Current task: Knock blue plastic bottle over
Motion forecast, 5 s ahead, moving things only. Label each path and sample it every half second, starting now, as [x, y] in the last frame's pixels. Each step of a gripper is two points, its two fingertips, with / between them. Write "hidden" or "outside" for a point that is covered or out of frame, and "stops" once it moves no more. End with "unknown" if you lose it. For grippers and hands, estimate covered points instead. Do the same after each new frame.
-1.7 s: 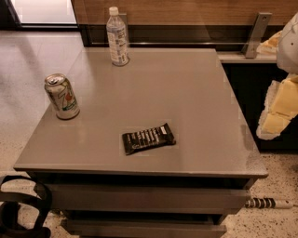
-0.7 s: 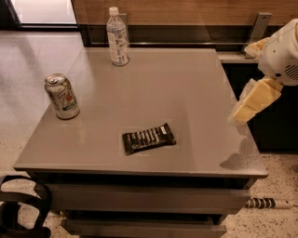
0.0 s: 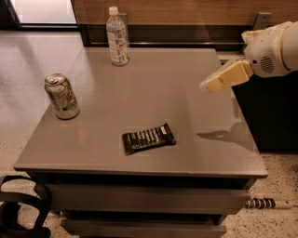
robot gripper: [202, 87]/[243, 35] [188, 65]/[236, 18] [178, 56]/[227, 13] [170, 53]/[216, 15] [161, 50]/[206, 17] [142, 48]/[185, 22] [130, 48]/[172, 21] [121, 48]/[162, 20] [113, 46]/[151, 21] [109, 45]/[146, 22] [109, 46]/[144, 25]

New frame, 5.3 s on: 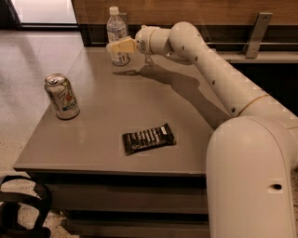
clear plastic water bottle: [118, 39] [118, 39] [117, 39] [115, 40] [114, 40] [120, 36] [127, 32] [128, 33] [129, 37] [127, 44] [126, 52]
robot gripper: [108, 47]/[143, 27] [104, 47]/[136, 29] [107, 43]/[119, 34] [107, 42]/[115, 36] [106, 42]/[114, 36] [112, 39]/[119, 32] [118, 35]/[125, 28] [119, 38]/[126, 31] [120, 43]/[127, 36] [119, 50]/[125, 42] [118, 56]/[124, 49]

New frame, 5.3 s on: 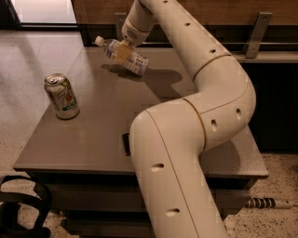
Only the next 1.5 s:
clear plastic water bottle: [125, 57] [121, 62] [120, 64] [120, 64]
robot gripper: [117, 61]/[123, 53] [114, 66]/[120, 58] [113, 68]/[118, 59] [113, 68]/[118, 59]

